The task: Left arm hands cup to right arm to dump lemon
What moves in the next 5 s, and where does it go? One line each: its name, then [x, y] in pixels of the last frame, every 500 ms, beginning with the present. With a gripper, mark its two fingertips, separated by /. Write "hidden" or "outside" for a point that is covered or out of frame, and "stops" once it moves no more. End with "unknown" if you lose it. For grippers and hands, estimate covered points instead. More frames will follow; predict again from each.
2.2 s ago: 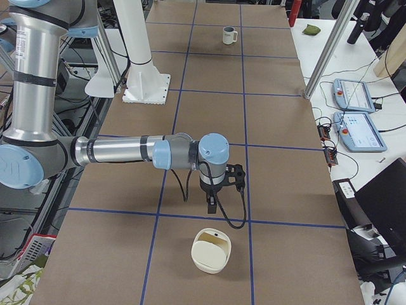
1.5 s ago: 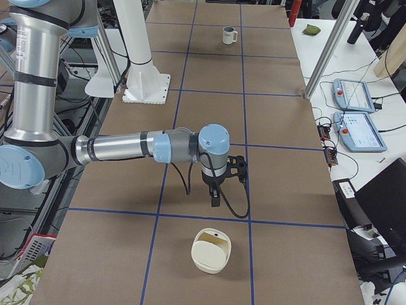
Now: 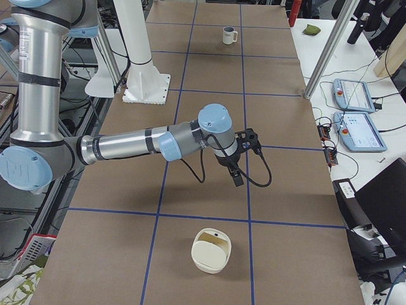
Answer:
white mug: [230, 36] [230, 36] [230, 36] [230, 36] [230, 35] [231, 35] [233, 36] [237, 42] [241, 48] [244, 50] [246, 51]
robot's left gripper: outside/[232, 1] [234, 9]/[232, 15] [232, 22]/[231, 27] [230, 27]/[229, 31] [229, 30]/[229, 30] [230, 29]/[230, 29] [237, 27]/[237, 28] [240, 32]/[241, 32] [239, 42]/[239, 42] [242, 46]/[242, 46] [243, 46]/[244, 46]
robot's right gripper: [231, 163]/[239, 183] [230, 162]/[238, 182] [230, 163]/[238, 183] [230, 164]/[238, 184] [230, 164]/[238, 184] [231, 162]/[239, 182] [237, 150]/[250, 166] [248, 128]/[263, 140] [250, 107]/[266, 115] [247, 84]/[262, 89] [241, 69]/[254, 72]

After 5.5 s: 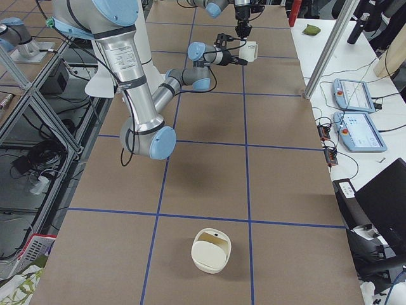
white mug: [249, 51] [246, 53] [244, 54] [241, 56] [239, 57] [238, 58] [238, 58] [240, 61] [245, 65] [249, 69] [247, 88]
robot's left gripper: [244, 46]/[244, 46] [242, 47]/[242, 47] [238, 50]/[238, 50] [235, 52]/[235, 52] [234, 52]/[234, 52] [234, 52]/[234, 52] [234, 52]/[234, 52] [231, 50]/[235, 50] [235, 39]/[241, 39] [242, 28]/[246, 29] [244, 18]/[244, 21]
robot's right gripper: [235, 61]/[247, 64] [232, 59]/[243, 61] [232, 58]/[243, 61] [232, 58]/[244, 61] [232, 58]/[244, 61] [232, 59]/[243, 61] [232, 59]/[243, 61] [232, 59]/[243, 61] [233, 60]/[243, 63] [243, 69]/[253, 73] [252, 82]/[261, 89]

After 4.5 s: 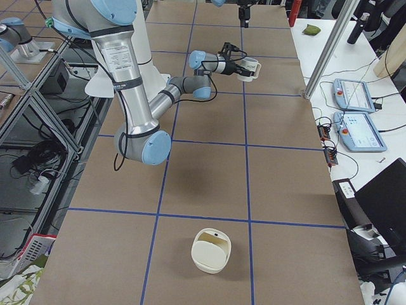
white mug: [249, 69] [247, 88] [245, 107] [243, 126] [228, 163] [219, 190] [219, 196] [219, 202] [219, 208] [216, 210] [213, 212]
yellow lemon: hidden hidden hidden [240, 125] [226, 163] [217, 190] [217, 196] [217, 200] hidden hidden hidden
robot's left gripper: [242, 28]/[246, 29] [244, 18]/[244, 21] [243, 1]/[240, 6] outside stops
robot's right gripper: [244, 69]/[253, 74] [252, 82]/[261, 89] [249, 93]/[256, 105] [239, 121]/[244, 137] [225, 163]/[228, 183] [219, 182]/[218, 203] [222, 186]/[217, 204] [222, 194]/[216, 207] [224, 204]/[218, 211] [227, 204]/[220, 206] [223, 208]/[217, 204]

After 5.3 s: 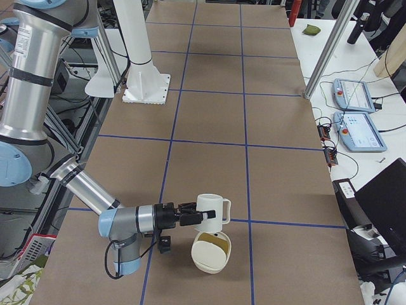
white mug: [211, 213] [210, 215] [214, 210] [219, 201] [229, 192] [239, 182] [252, 163] [268, 135] [271, 113] [267, 95] [263, 78]
robot's left gripper: outside outside outside outside outside outside outside outside outside/[247, 3] [246, 15]/[245, 17] [244, 22]/[245, 24]
robot's right gripper: [216, 214]/[212, 207] [215, 216]/[211, 209] [216, 211]/[213, 208] [229, 194]/[223, 200] [234, 185]/[229, 200] [244, 167]/[241, 188] [256, 150]/[260, 172] [263, 133]/[272, 150] [265, 108]/[276, 120] [259, 87]/[270, 94] [256, 77]/[267, 81]

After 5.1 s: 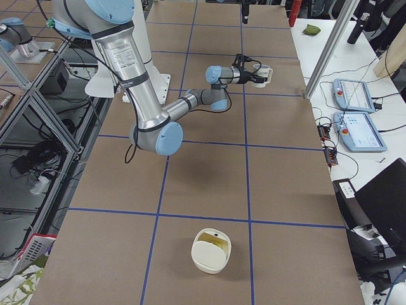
white mug: [262, 76] [259, 66] [257, 61] [255, 58] [252, 55] [252, 55] [252, 55] [253, 55] stops
robot's left gripper: [244, 23]/[245, 24] [244, 30]/[247, 31] [245, 36]/[249, 38] [246, 39]/[252, 40] [247, 44]/[252, 45] [247, 46]/[251, 47] [249, 47]/[249, 47] stops
robot's right gripper: [256, 75]/[266, 79] [255, 65]/[264, 68] [254, 61]/[262, 64] [250, 58]/[258, 60] [249, 56]/[256, 58] [248, 55]/[256, 58] [249, 55]/[256, 58] [247, 56]/[256, 59] [246, 56]/[255, 59] [243, 55]/[251, 59] [236, 57]/[244, 60]

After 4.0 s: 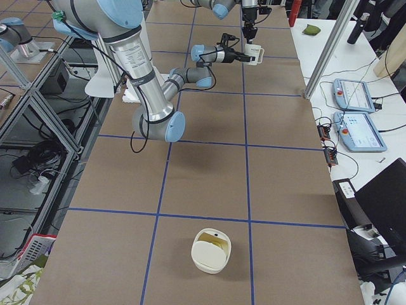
white mug: [254, 55] [255, 54] [255, 53] [257, 51] [257, 48] [251, 44] [244, 40] [238, 37] [232, 36] [229, 37] [228, 37]
robot's left gripper: [249, 47]/[249, 48] [249, 47]/[250, 48] [251, 46]/[251, 46] [254, 43]/[254, 43] [255, 41]/[255, 41] [250, 36]/[250, 36] [239, 30]/[240, 31] [233, 28]/[233, 28] [230, 27]/[230, 27] [230, 27]/[230, 29] [232, 21]/[231, 27]
robot's right gripper: [246, 56]/[255, 59] [243, 55]/[252, 59] [236, 56]/[245, 60] [233, 56]/[242, 60] [242, 65]/[250, 71] [253, 74]/[260, 83] [260, 83]/[267, 93] [263, 91]/[269, 104] [263, 101]/[271, 114] [262, 107]/[270, 120] [263, 114]/[271, 129]

